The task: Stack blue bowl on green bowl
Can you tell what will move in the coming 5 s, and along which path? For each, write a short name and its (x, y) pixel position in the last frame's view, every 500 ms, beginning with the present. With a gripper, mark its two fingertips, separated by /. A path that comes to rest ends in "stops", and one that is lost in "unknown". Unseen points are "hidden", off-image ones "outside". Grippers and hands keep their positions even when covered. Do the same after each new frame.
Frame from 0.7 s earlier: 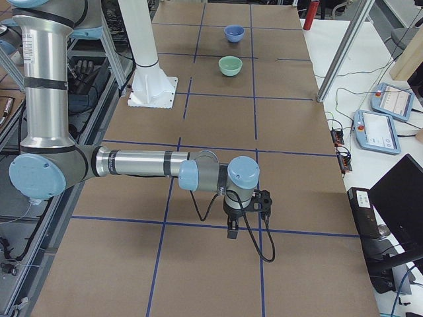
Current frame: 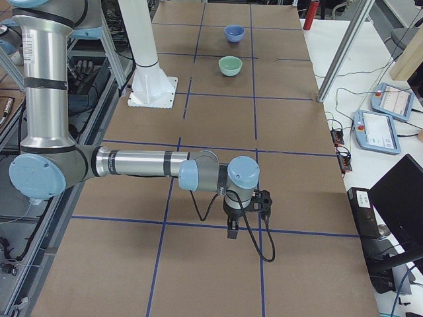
blue bowl: (234, 33) (234, 33) (234, 33) (234, 33) (234, 33) (232, 33) (233, 31) (236, 32) (234, 46) (233, 60) (231, 62)
left gripper: outside outside (233, 19)/(233, 17) (233, 26)/(233, 24) (233, 27)/(233, 25) (231, 28)/(231, 26) (232, 25)/(232, 23) (233, 25)/(233, 23) (231, 39)/(230, 37) (229, 53)/(228, 51) (228, 56)/(227, 54)

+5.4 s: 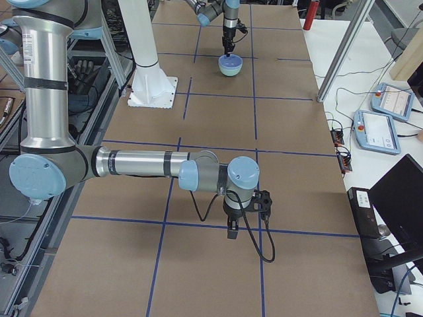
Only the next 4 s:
left gripper: (228, 57)/(227, 55) (232, 43)/(232, 41) (236, 28)/(236, 26) (232, 8)/(232, 6) outside outside outside outside outside

